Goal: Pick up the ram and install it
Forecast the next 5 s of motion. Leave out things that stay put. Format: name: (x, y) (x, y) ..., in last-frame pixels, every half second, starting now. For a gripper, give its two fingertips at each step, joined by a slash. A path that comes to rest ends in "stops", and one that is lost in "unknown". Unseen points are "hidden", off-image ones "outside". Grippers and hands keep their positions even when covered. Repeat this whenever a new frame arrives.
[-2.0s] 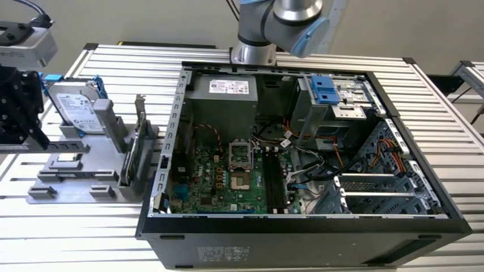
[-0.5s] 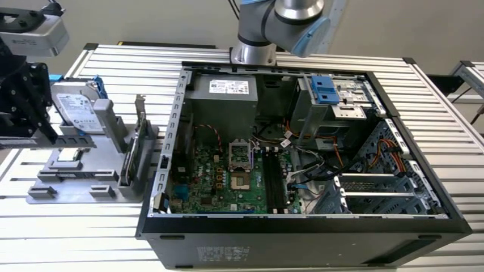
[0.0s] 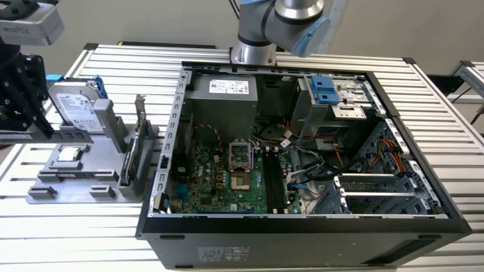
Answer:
RAM stick: (42, 138) (39, 134) (38, 132) (38, 132) (36, 130) (38, 129) (44, 128) (54, 128) (63, 128) (73, 128) (83, 128)
gripper: (41, 137)/(41, 137) (37, 132)/(37, 132) (36, 131)/(36, 131) (36, 131)/(36, 131) (34, 128)/(34, 128) (35, 127)/(35, 127) (42, 126)/(42, 126) (51, 126)/(51, 126) (62, 126)/(62, 126) (73, 126)/(73, 126) (83, 126)/(83, 126)

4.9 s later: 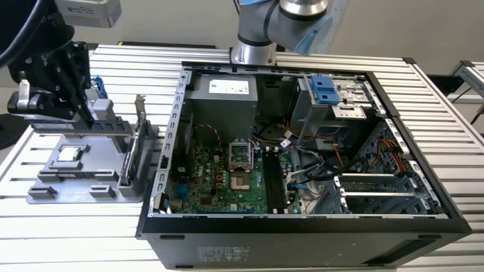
RAM stick: (81, 128) (92, 128) (102, 128) (112, 128) (121, 128) (131, 128) (141, 128) (152, 128) (163, 128) (174, 128) (186, 128)
gripper: (81, 126)/(81, 126) (92, 126)/(92, 126) (102, 126)/(102, 126) (113, 127)/(113, 127) (122, 127)/(122, 127) (132, 127)/(132, 127) (144, 127)/(144, 127) (156, 127)/(156, 127) (166, 127)/(166, 127) (177, 127)/(177, 127) (188, 127)/(188, 127)

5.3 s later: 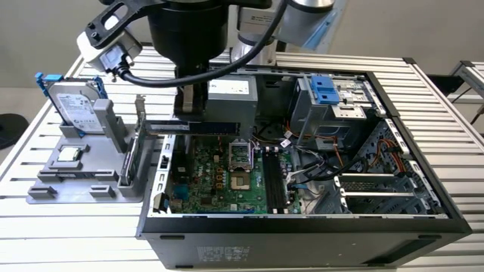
RAM stick: (193, 128) (204, 128) (216, 128) (228, 128) (241, 128) (253, 128) (264, 128) (271, 128) (274, 128) (281, 128) (285, 128)
gripper: (196, 127)/(196, 127) (208, 128)/(208, 128) (221, 128)/(221, 128) (233, 128)/(233, 128) (246, 128)/(246, 128) (257, 128)/(257, 128) (268, 128)/(268, 128) (274, 128)/(274, 128) (277, 128)/(277, 128) (284, 128)/(284, 128) (289, 129)/(289, 129)

